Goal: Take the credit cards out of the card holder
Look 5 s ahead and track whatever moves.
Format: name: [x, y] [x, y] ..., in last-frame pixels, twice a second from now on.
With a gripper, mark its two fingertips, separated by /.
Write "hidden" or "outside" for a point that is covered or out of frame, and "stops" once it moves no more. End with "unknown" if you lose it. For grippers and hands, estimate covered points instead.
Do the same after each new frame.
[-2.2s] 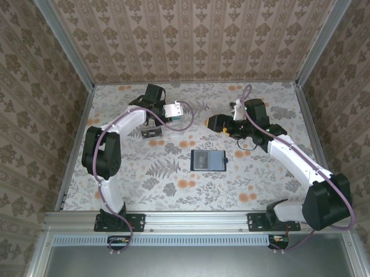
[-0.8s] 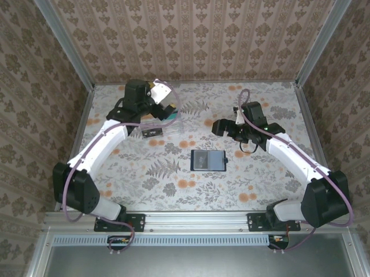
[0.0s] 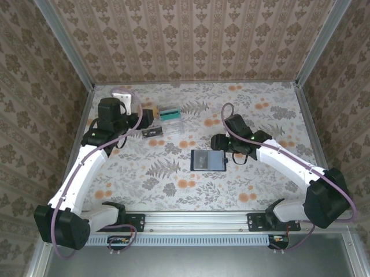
dark card holder with clear sleeves: [209, 160] [209, 160] [205, 159] [202, 158] [199, 157] stops
black VIP credit card: [201, 160] [201, 160] [197, 158] [194, 157] [192, 156] stops
robot's left gripper: [130, 112]/[149, 112] [151, 131]/[166, 130] [168, 143]/[178, 142] [179, 151]/[185, 149] [182, 156]/[188, 155] [181, 158]/[187, 157] [182, 158]/[188, 157] [184, 158]/[190, 156] [181, 157]/[187, 155] [184, 154]/[190, 153] [186, 156]/[192, 155]
robot's right gripper: [214, 143]/[226, 144] [217, 158]/[227, 159] [218, 163]/[226, 164] [214, 163]/[221, 164] [210, 164]/[216, 165] stops

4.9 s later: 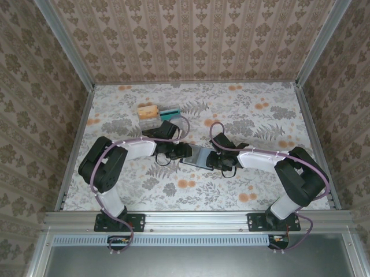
black VIP credit card: [191, 154] [191, 154] [192, 154] [192, 154] [193, 153] [193, 153] [193, 153] [193, 153] [193, 153] [193, 153] [200, 151]
robot's left gripper: [185, 156]/[191, 155] [192, 155]/[198, 154] [205, 153]/[211, 152] [193, 147]/[194, 146] [185, 150]/[185, 150] [185, 156]/[185, 156] stops
robot's right gripper: [209, 164]/[215, 166] [209, 164]/[215, 166] [212, 166]/[219, 167] [213, 159]/[218, 160] [200, 155]/[202, 156] [198, 157]/[201, 158] [197, 157]/[198, 158] [203, 158]/[203, 158] [199, 155]/[202, 157] [198, 155]/[198, 155] [207, 155]/[207, 155]

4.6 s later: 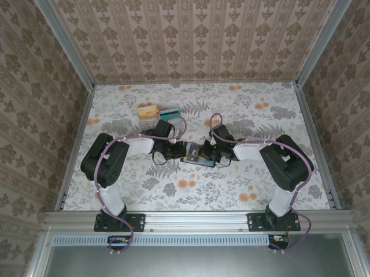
black VIP credit card: [193, 153] [201, 151] [209, 148] [194, 122] [189, 121] [187, 123] [178, 127] [159, 132] hidden hidden hidden
robot's left gripper: [186, 156]/[186, 156] [186, 156]/[186, 156] [180, 146]/[187, 142] [185, 122]/[188, 118] [184, 120]/[186, 116] [185, 117]/[185, 117] [176, 121]/[176, 121] [154, 128]/[154, 128] [152, 133]/[152, 133] stops
robot's right gripper: [199, 155]/[199, 155] [209, 155]/[209, 155] [212, 149]/[212, 149] [198, 124]/[198, 124] [194, 123]/[194, 123] [193, 122]/[195, 123] [193, 123]/[206, 127] [200, 122]/[215, 124] [206, 120]/[221, 123] [210, 118]/[225, 121] [210, 119]/[225, 123]

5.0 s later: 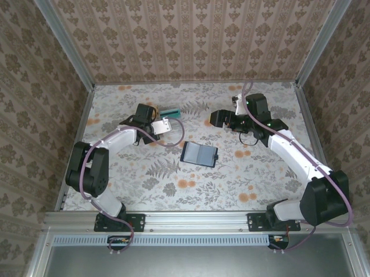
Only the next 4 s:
robot's left gripper: [154, 132]/[154, 132] [152, 126]/[154, 132] [147, 113]/[155, 125] [133, 107]/[153, 115] [105, 137]/[127, 132] [93, 146]/[114, 138] [102, 136]/[122, 132] [113, 133]/[132, 133] [113, 133]/[133, 133]
robot's right gripper: [210, 119]/[225, 123] [210, 119]/[224, 123] [210, 119]/[224, 124] [204, 133]/[220, 136] [225, 127]/[245, 131] [253, 130]/[275, 133] [256, 127]/[277, 130] [249, 126]/[269, 127] [249, 126]/[269, 127]

